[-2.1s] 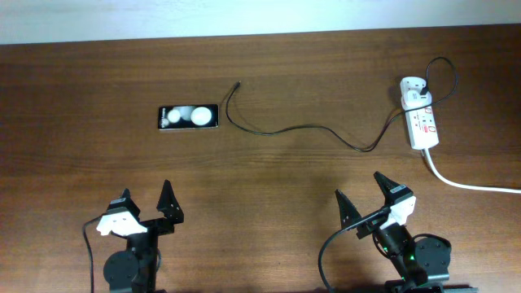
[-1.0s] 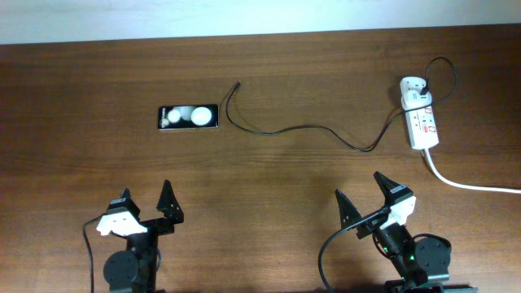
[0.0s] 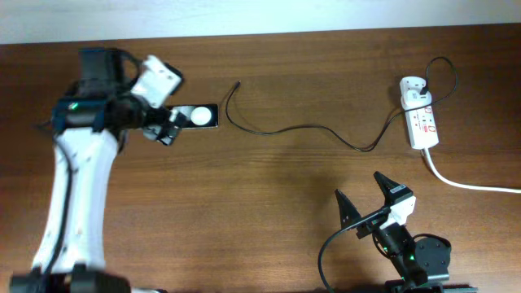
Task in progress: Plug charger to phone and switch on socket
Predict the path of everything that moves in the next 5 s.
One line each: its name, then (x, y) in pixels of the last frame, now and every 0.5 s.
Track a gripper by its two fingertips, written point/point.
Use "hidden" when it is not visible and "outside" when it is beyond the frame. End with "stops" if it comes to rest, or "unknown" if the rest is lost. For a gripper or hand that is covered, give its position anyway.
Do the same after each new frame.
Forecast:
black smartphone: (188, 116) (188, 116) (188, 116) (189, 114) (192, 121) (194, 131) (201, 129) (205, 128) (205, 129) (205, 131) (211, 132)
robot's left gripper: (146, 98)/(182, 122) (174, 97)/(194, 123) (175, 86)/(194, 113) (183, 101)/(198, 127) (182, 110)/(197, 128) (185, 135)/(211, 136) (192, 135)/(225, 129) (191, 126)/(225, 126) (193, 134)/(221, 135) (195, 135)/(219, 135) (199, 141)/(224, 137)

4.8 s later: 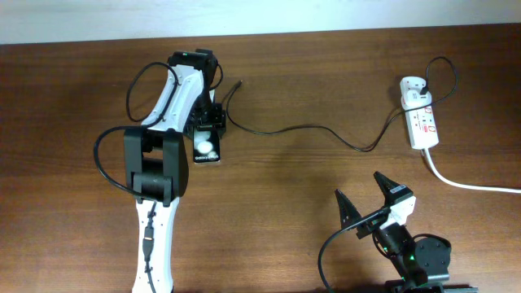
black smartphone: (206, 133) (217, 130) (222, 129) (209, 136) (209, 136) (209, 137) (212, 135) (212, 134) (225, 137) (229, 140) (251, 130)
robot's left gripper: (195, 139)/(221, 137) (209, 138)/(233, 131) (214, 137)/(238, 129) (209, 145)/(242, 132) (195, 140)/(229, 129) (199, 147)/(232, 137) (202, 147)/(230, 138) (204, 146)/(228, 137) (222, 150)/(242, 134) (230, 154)/(253, 131) (174, 135)/(213, 128)
robot's right gripper: (338, 191)/(374, 173) (333, 195)/(352, 185) (261, 168)/(282, 163) (241, 164)/(263, 159) (246, 163)/(268, 158) (243, 167)/(266, 160) (243, 167)/(266, 160) (243, 167)/(266, 160) (235, 165)/(259, 159) (240, 149)/(240, 149) (260, 139)/(260, 139)

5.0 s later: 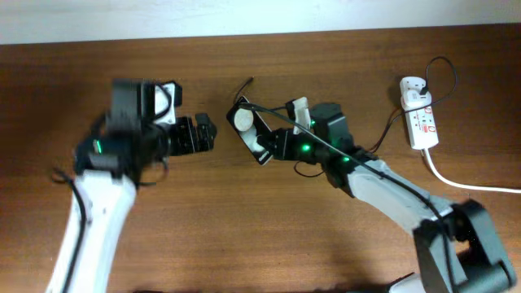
black smartphone: (251, 130) (262, 119) (250, 115) (241, 114) (236, 118) (238, 133) (248, 142) (249, 146) (243, 134) (238, 122) (232, 110)
robot's left gripper: (174, 135)/(213, 128) (234, 133)/(255, 131) (251, 116)/(261, 111) (250, 113)/(252, 110) (251, 113)/(251, 113) (242, 133)/(242, 132) (255, 141)/(255, 139) (258, 145)/(258, 143) (258, 145)/(258, 143) (258, 145)/(258, 143) (241, 112)/(241, 111)
robot's right gripper: (260, 139)/(260, 139) (275, 128)/(275, 128) (256, 128)/(256, 128) (252, 123)/(252, 124) (247, 136)/(254, 139) (272, 161)/(295, 158) (294, 177)/(326, 174) (295, 179)/(326, 176) (295, 180)/(327, 177) (295, 180)/(327, 177) (294, 170)/(326, 165)

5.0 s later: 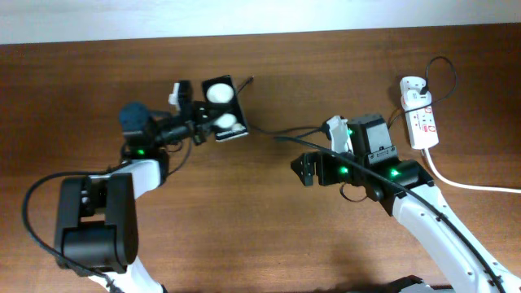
black smartphone: (225, 108) (187, 86) (180, 90) (183, 98) (206, 121) (219, 130) (208, 126) (202, 124) (218, 116) (241, 103) (248, 96)
black charging cable: (345, 134) (345, 134) (345, 134) (351, 137) (367, 158) (373, 169) (372, 171) (371, 172) (370, 169) (369, 165) (367, 160)
robot's left gripper: (233, 110)/(233, 109) (192, 89)/(191, 89) (187, 93)/(187, 92) (189, 99)/(189, 99) (200, 128)/(200, 127) (228, 134)/(229, 133) (211, 127)/(212, 127) (208, 126)/(208, 126) (218, 120)/(218, 120) (248, 105)/(248, 105) (258, 92)/(258, 92)
robot's right gripper: (293, 166)/(324, 160) (258, 109)/(288, 101) (243, 77)/(265, 76) (238, 106)/(238, 106) (273, 154)/(273, 154) (275, 203)/(291, 197) (264, 188)/(283, 177) (267, 184)/(274, 181) (268, 188)/(268, 188) (263, 173)/(263, 173) (264, 153)/(264, 153)

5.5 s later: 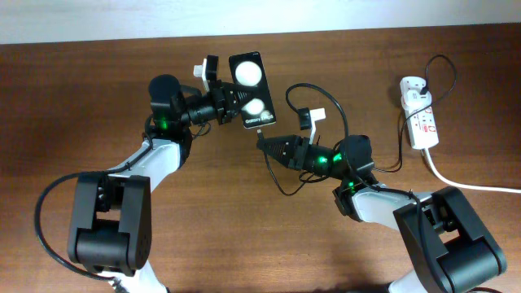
black smartphone: (252, 90) (252, 90) (252, 90) (252, 90) (252, 90) (252, 90) (251, 90) (252, 89) (253, 89) (254, 89) (254, 114)
robot's left gripper: (257, 92)/(258, 91) (258, 92)/(258, 92) (258, 92)/(258, 92) (257, 91)/(257, 91) (258, 92)/(258, 92) (257, 92)/(257, 91) (257, 92)/(257, 91) (257, 91)/(257, 91) (259, 91)/(259, 91) (260, 93)/(260, 92) (260, 106)/(260, 105)
robot's right gripper: (259, 143)/(259, 143) (262, 141)/(262, 141) (260, 142)/(260, 142) (259, 139)/(259, 139) (258, 140)/(258, 140) (260, 140)/(260, 140) (260, 139)/(260, 139) (260, 138)/(260, 138) (261, 135)/(261, 135) (261, 137)/(261, 137) (285, 125)/(291, 130)

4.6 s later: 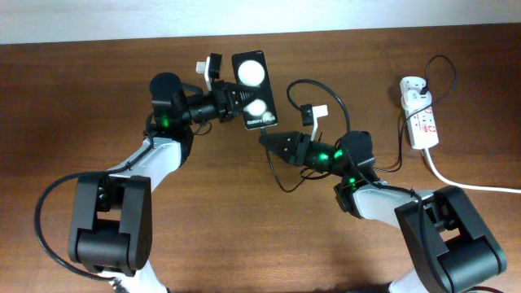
black smartphone: (255, 90) (254, 120) (245, 134) (243, 141) stops
black charging cable: (365, 155) (359, 160) (355, 162) stops
robot's left gripper: (260, 93)/(261, 92) (259, 121)/(259, 120) (246, 138)/(247, 138) (216, 151)/(247, 145) (215, 121)/(251, 122) (214, 121)/(250, 122) (214, 120)/(250, 122) (214, 120)/(250, 121) (212, 125)/(249, 129) (135, 149)/(189, 158) (136, 211)/(187, 218)
robot's right gripper: (262, 137)/(262, 137) (293, 125)/(300, 131) (293, 133)/(303, 140) (310, 145)/(337, 152) (443, 115)/(443, 115) (436, 106)/(436, 106) (426, 108)/(426, 108) (423, 111)/(423, 111) (466, 81)/(467, 81) (321, 133)/(370, 123) (317, 131)/(366, 122)

